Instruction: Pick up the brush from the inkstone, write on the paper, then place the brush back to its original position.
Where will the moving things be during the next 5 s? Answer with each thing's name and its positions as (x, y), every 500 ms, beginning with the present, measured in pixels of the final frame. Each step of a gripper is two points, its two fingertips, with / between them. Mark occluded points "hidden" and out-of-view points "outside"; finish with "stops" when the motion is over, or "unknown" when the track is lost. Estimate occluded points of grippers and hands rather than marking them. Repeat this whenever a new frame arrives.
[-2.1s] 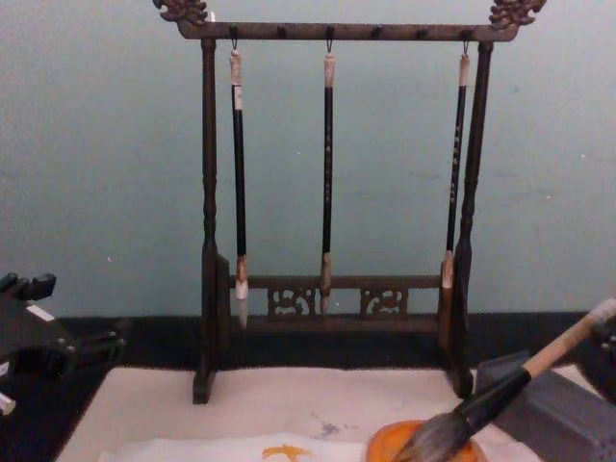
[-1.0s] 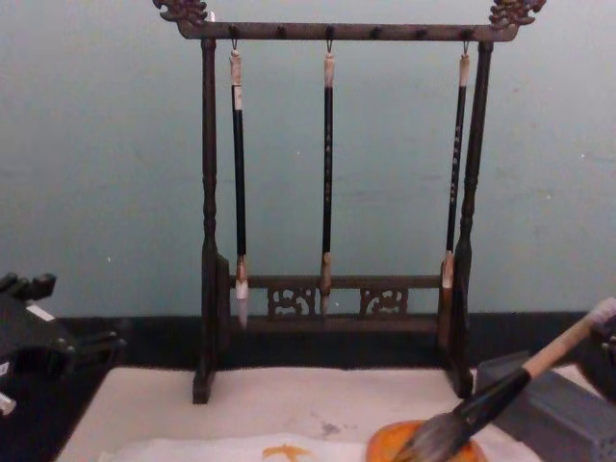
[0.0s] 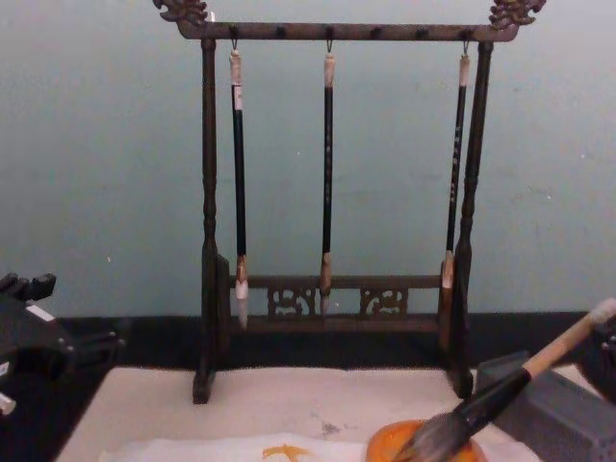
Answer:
right gripper: (599, 329)/(614, 361) (599, 329)/(614, 361) (595, 325)/(614, 357) (586, 315)/(614, 346) (576, 303)/(614, 334) (557, 295)/(613, 323) (546, 298)/(606, 321) (545, 303)/(603, 322) (547, 307)/(601, 325) (549, 312)/(599, 327) (561, 317)/(583, 326)

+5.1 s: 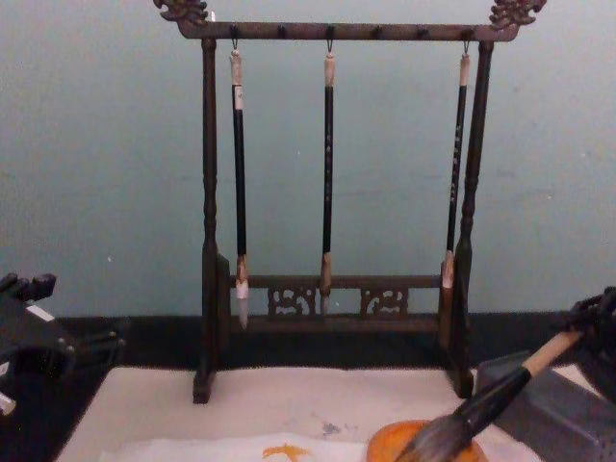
large calligraphy brush with wooden handle: (501, 387) (503, 381) (506, 334) (517, 298) (538, 295) (549, 314) (560, 336) (564, 358) (552, 363) (558, 378) (572, 395)
right gripper: (564, 318)/(578, 326) (558, 308)/(573, 315) (555, 253)/(567, 258) (556, 206)/(564, 212) (563, 191)/(565, 199) (571, 203)/(569, 212) (578, 217)/(573, 229) (578, 241)/(573, 255) (564, 251)/(558, 265) (571, 263)/(564, 278) (585, 275)/(578, 291)

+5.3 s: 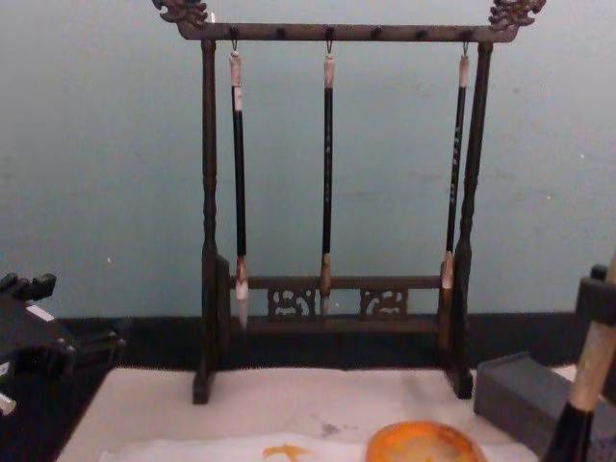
large calligraphy brush with wooden handle: (580, 405) (589, 387) (595, 359) (583, 305) (556, 288) (520, 321) (509, 336) (501, 345) (500, 355) (500, 365) (501, 372)
right gripper: (594, 282)/(587, 299) (605, 261)/(598, 276) (613, 233)/(607, 245) (612, 184)/(609, 192) (594, 180)/(599, 187) (570, 218)/(581, 224) (558, 251)/(572, 256) (549, 271)/(564, 275) (548, 283)/(563, 288) (548, 292)/(563, 296) (547, 300)/(562, 304)

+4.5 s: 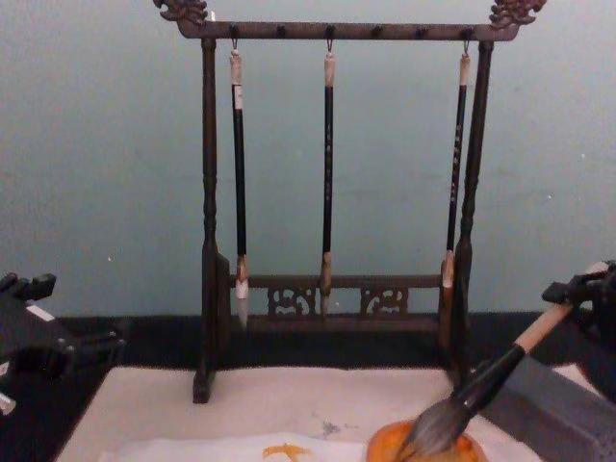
large calligraphy brush with wooden handle: (500, 365) (501, 372) (501, 377) (501, 382) stops
right gripper: (548, 292)/(563, 296) (547, 300)/(562, 304) (543, 293)/(574, 304) (538, 282)/(588, 304) (536, 278)/(598, 304) (551, 288)/(606, 314) (573, 294)/(614, 323) (558, 271)/(597, 303) (563, 306)/(500, 325) (570, 300)/(497, 339) (570, 301)/(497, 340)

